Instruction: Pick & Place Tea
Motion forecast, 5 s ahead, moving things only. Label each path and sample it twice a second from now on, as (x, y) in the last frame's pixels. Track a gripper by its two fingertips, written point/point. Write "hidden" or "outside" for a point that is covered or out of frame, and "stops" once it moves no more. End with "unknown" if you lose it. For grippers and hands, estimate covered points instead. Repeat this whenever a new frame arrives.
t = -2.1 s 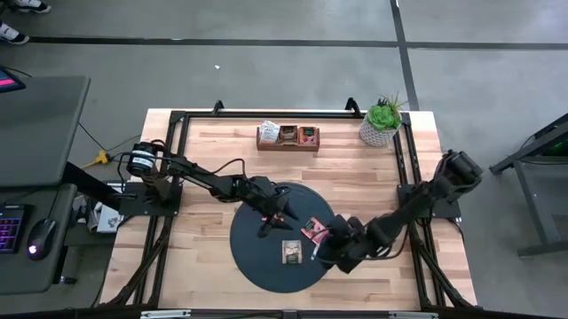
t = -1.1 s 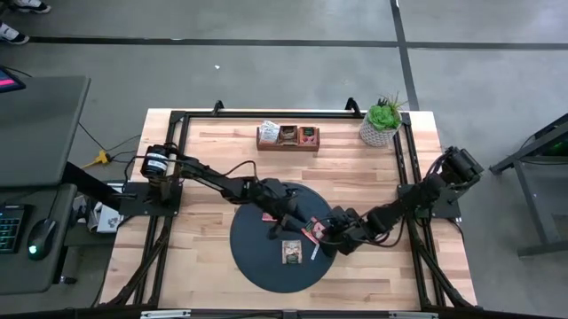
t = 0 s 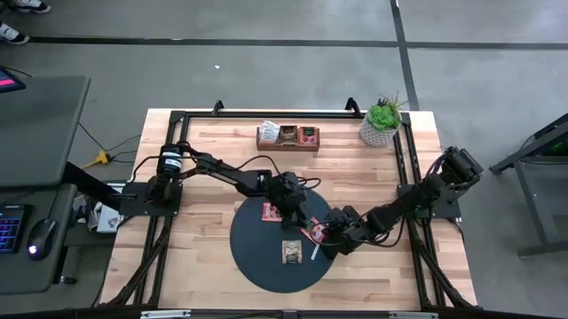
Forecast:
red tea packet: (314, 230) (312, 231) (311, 231) (306, 229) (305, 224) (304, 222) (303, 219) (302, 217) (303, 216) (307, 208) (308, 189)
red tea packet: (272, 212) (270, 212) (267, 213) (265, 213) (264, 209) (264, 208) (264, 208) (263, 207) (263, 206) stops
brown tea packet: (292, 252) (290, 252) (288, 252) (286, 252) (285, 247) (285, 247) (284, 246) (283, 245) (281, 245) stops
round dark tray: (283, 237) (282, 237) (280, 237) (279, 237) (278, 233) (277, 232) (277, 232) (277, 231) (275, 229) stops
robot's left gripper: (306, 220)/(306, 227) (304, 222)/(304, 228) (302, 222)/(304, 228) (300, 223)/(302, 229) (298, 216)/(301, 221) (297, 215)/(300, 221) (296, 215)/(298, 221) (296, 216)/(298, 221) (296, 219)/(296, 219) (301, 209)/(301, 209) (303, 186)/(303, 186)
robot's right gripper: (322, 232)/(322, 232) (318, 236)/(318, 236) (315, 235)/(315, 235) (311, 228)/(311, 228) (311, 229)/(311, 229) (312, 230)/(312, 230) (307, 222)/(307, 222) (303, 214)/(303, 214) (302, 216)/(302, 216) (313, 197)/(313, 197) (320, 183)/(320, 183)

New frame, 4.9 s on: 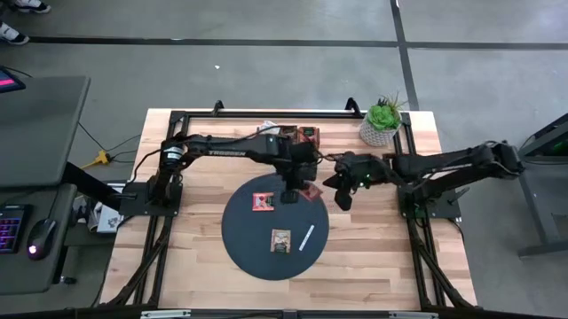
red tea packet: (309, 191) (307, 185) (305, 183) (304, 182) (306, 181) (309, 178) (311, 175) (313, 158) (310, 140) stops
robot's left gripper: (303, 190)/(303, 190) (302, 181)/(302, 181) (301, 180)/(301, 180) (299, 181)/(299, 181) (302, 180)/(302, 180) (303, 179)/(303, 180) (300, 171)/(300, 172) (290, 156)/(289, 163) (293, 147)/(293, 154) (296, 149)/(295, 157) (298, 149)/(298, 156)
robot's right gripper: (323, 184)/(323, 184) (313, 184)/(313, 179) (305, 180)/(307, 173) (305, 179)/(306, 171) (307, 179)/(308, 172) (307, 174)/(308, 174) (309, 171)/(309, 171) (314, 152)/(314, 152) (311, 127)/(311, 127) stops

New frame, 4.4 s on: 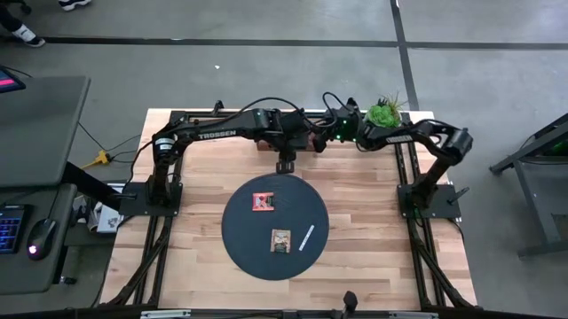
robot's left gripper: (295, 148)/(295, 156) (298, 149)/(298, 156) (296, 149)/(296, 156) (292, 139)/(292, 146) (290, 136)/(290, 144) (299, 138)/(299, 145) (300, 138)/(301, 146) (300, 138)/(300, 146) (296, 139)/(296, 146) (273, 146)/(272, 154) (264, 186)/(265, 192)
robot's right gripper: (309, 128)/(309, 128) (310, 130)/(310, 130) (309, 130)/(312, 127) (313, 120)/(317, 114) (315, 136)/(315, 136) (313, 141)/(313, 141) (313, 139)/(313, 139) (310, 138)/(310, 138) (308, 131)/(308, 131) (315, 157)/(315, 157) (316, 164)/(316, 164)

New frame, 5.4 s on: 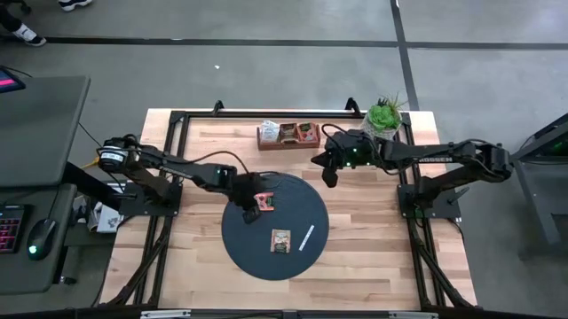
red tea packet: (263, 202) (266, 201) (269, 199) (272, 198) (272, 198) (271, 198) (271, 198) (272, 201) (278, 189) (304, 143) (306, 132)
robot's left gripper: (257, 203)/(259, 209) (256, 198)/(259, 204) (256, 197)/(259, 203) (260, 196)/(262, 202) (260, 196)/(262, 202) (261, 196)/(262, 203) (261, 197)/(263, 204) (261, 200)/(262, 206) (249, 191)/(250, 198) (253, 192)/(253, 199) (254, 194)/(255, 201)
robot's right gripper: (311, 160)/(311, 160) (299, 182)/(299, 182) (293, 190)/(294, 189) (279, 195)/(285, 195) (275, 195)/(283, 194) (275, 199)/(282, 198) (278, 200)/(280, 200) (280, 203)/(280, 203) (280, 194)/(280, 194) (319, 151)/(319, 151) (316, 120)/(316, 120)

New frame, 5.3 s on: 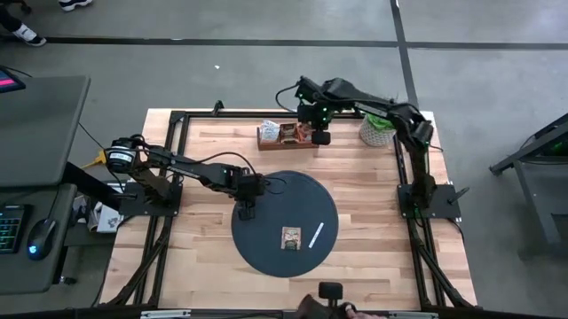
round dark tray: (285, 224) (285, 224) (285, 224) (285, 224) (285, 224) (285, 224) (285, 224) (285, 224) (285, 224) (286, 225) (295, 230)
robot's left gripper: (254, 195)/(254, 202) (254, 195)/(255, 202) (254, 195)/(255, 201) (254, 195)/(255, 201) (254, 195)/(255, 202) (256, 198)/(256, 205) (266, 228)/(264, 236) (281, 235)/(281, 242) (292, 247)/(294, 254) (289, 247)/(292, 254) (287, 247)/(289, 254)
robot's right gripper: (316, 127)/(316, 127) (320, 129)/(320, 129) (319, 131)/(319, 131) (320, 130)/(320, 128) (319, 130)/(320, 124) (317, 161)/(317, 158) (307, 214)/(307, 214) (302, 236)/(302, 236) (298, 233)/(298, 233) stops

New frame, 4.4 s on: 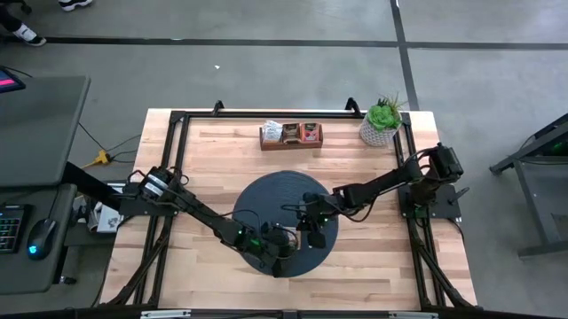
brown tea packet: (291, 238) (291, 241) (291, 244) (292, 246) (293, 248) (293, 248) (292, 246) (292, 245) (294, 245) (296, 234) (299, 210)
round dark tray: (285, 224) (294, 230) (303, 235) (309, 239) stops
robot's left gripper: (291, 248)/(293, 255) (287, 247)/(290, 253) (282, 245)/(284, 252) (282, 242)/(285, 248) (278, 239)/(281, 246) (281, 239)/(284, 246) (285, 240)/(288, 246) (286, 241)/(288, 243) (288, 240)/(288, 240) (291, 229)/(291, 229) (297, 202)/(297, 202)
robot's right gripper: (297, 230)/(297, 230) (297, 232)/(297, 232) (301, 244)/(301, 244) (303, 254)/(303, 254) (303, 255)/(303, 255) (302, 254)/(302, 254) (301, 253)/(301, 253) (299, 251)/(299, 251) (298, 250)/(298, 250) (303, 227)/(303, 227) (307, 198)/(307, 198)

